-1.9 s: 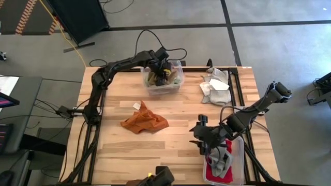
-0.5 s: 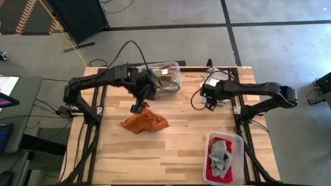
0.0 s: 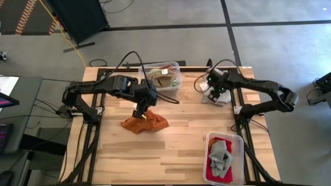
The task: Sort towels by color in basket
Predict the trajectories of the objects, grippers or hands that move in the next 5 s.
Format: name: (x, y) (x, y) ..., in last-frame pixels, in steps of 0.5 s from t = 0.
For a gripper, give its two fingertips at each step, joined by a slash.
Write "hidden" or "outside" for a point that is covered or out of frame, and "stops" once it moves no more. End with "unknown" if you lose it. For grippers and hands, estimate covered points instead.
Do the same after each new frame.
white cloth: (214, 85) (214, 85) (213, 87) (209, 89) (203, 91) (197, 88) (194, 93) (192, 105) (189, 106) stops
light gray towel: (217, 88) (217, 88) (216, 90) (213, 92) (208, 94) (199, 96) (193, 101) (194, 109) stops
robot's left gripper: (151, 98)/(150, 105) (148, 114)/(145, 120) (140, 115)/(138, 122) stops
robot's right gripper: (214, 94)/(219, 88) (212, 92)/(217, 87) (209, 101)/(214, 97) (208, 101)/(210, 98) (203, 103)/(203, 103) (197, 99)/(198, 98) (198, 99)/(199, 97) (196, 111)/(200, 103) (190, 115)/(193, 107) (190, 115)/(194, 107) (191, 109)/(191, 108)

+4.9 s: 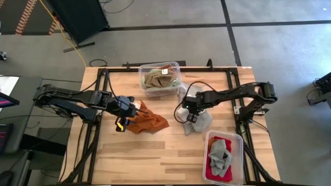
white cloth: (188, 107) (187, 105) (176, 94) (168, 76) (163, 74) (162, 75) (161, 76) (159, 75) (160, 75) (164, 75) (164, 75)
robot's right gripper: (191, 111)/(192, 108) (189, 105)/(189, 104) (182, 93)/(183, 93) (173, 70)/(173, 70) (166, 69)/(167, 69) (165, 78)/(165, 77) (165, 80)/(166, 78) (164, 76)/(167, 72) (155, 77)/(157, 73) (161, 77)/(163, 75) (161, 77)/(163, 74)

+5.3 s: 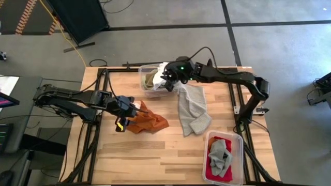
orange towel: (144, 120) (144, 120) (145, 120) (148, 120) (153, 120) (153, 121) (154, 121) (155, 113) (157, 97) (158, 82) (160, 79)
robot's left gripper: (138, 116)/(136, 123) (139, 118)/(137, 125) (140, 118)/(137, 129) (140, 121)/(137, 132) (142, 125)/(141, 131) (143, 127)/(143, 128) (145, 124)/(145, 125) (146, 116)/(146, 116) (147, 97)/(147, 98) (150, 80)/(150, 81) (155, 76)/(155, 77)
robot's right gripper: (160, 77)/(162, 74) (168, 99)/(168, 94) (180, 124)/(179, 116) (184, 132)/(184, 124) (185, 134)/(185, 126) (185, 135)/(185, 127) (188, 140)/(188, 132) (191, 142)/(191, 133) (191, 143)/(191, 134) (189, 144)/(190, 136) (189, 148)/(189, 140)

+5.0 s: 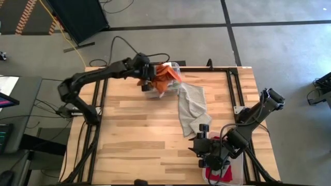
robot's left gripper: (155, 76)/(155, 77) (157, 84)/(157, 84) (157, 79)/(157, 83) (151, 71)/(152, 78) (150, 92)/(149, 99) (150, 120)/(146, 127) (148, 137)/(144, 144) (149, 139)/(145, 146) stops
robot's right gripper: (189, 148)/(189, 140) (189, 151)/(189, 143) (189, 151)/(189, 143) (189, 150)/(189, 142) (192, 130)/(193, 123) (192, 119)/(195, 108) (192, 119)/(196, 108) (190, 118)/(194, 108) (189, 120)/(193, 111) (187, 120)/(188, 115) (189, 120)/(189, 120)

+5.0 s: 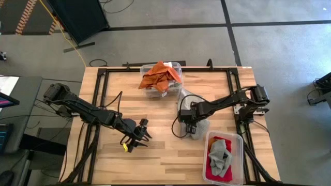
light gray towel: (192, 115) (189, 121) (185, 123) (187, 122) (187, 112) (180, 92) (170, 70) (167, 64) (164, 70) (166, 75) (165, 76)
robot's left gripper: (151, 139)/(147, 146) (152, 139)/(148, 146) (152, 139)/(148, 146) (152, 139)/(149, 146) (153, 138)/(149, 145) (153, 133)/(150, 140) (151, 129)/(149, 136) (149, 128)/(146, 135) (146, 131)/(144, 137) stops
robot's right gripper: (189, 120)/(189, 120) (186, 119)/(186, 118) (191, 121)/(191, 120) (194, 119)/(194, 119) (193, 112)/(193, 111) (192, 89)/(192, 88) (178, 66)/(178, 65) (172, 54)/(172, 53) (163, 57)/(163, 56) (162, 74)/(162, 73) (162, 80)/(162, 79)

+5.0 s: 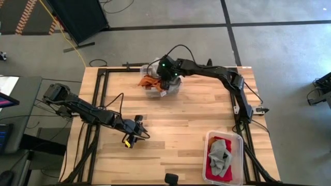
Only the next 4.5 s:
robot's left gripper: (147, 133)/(145, 140) (147, 132)/(145, 139) (147, 132)/(145, 139) (143, 119)/(142, 127) (136, 112)/(135, 120) (134, 110)/(134, 117) (134, 112)/(134, 119) stops
robot's right gripper: (162, 80)/(162, 79) (162, 80)/(163, 75) (173, 86)/(174, 78) (199, 97)/(200, 89) (213, 111)/(214, 102) (213, 112)/(214, 106) (214, 108)/(215, 102) (212, 106)/(213, 101) stops

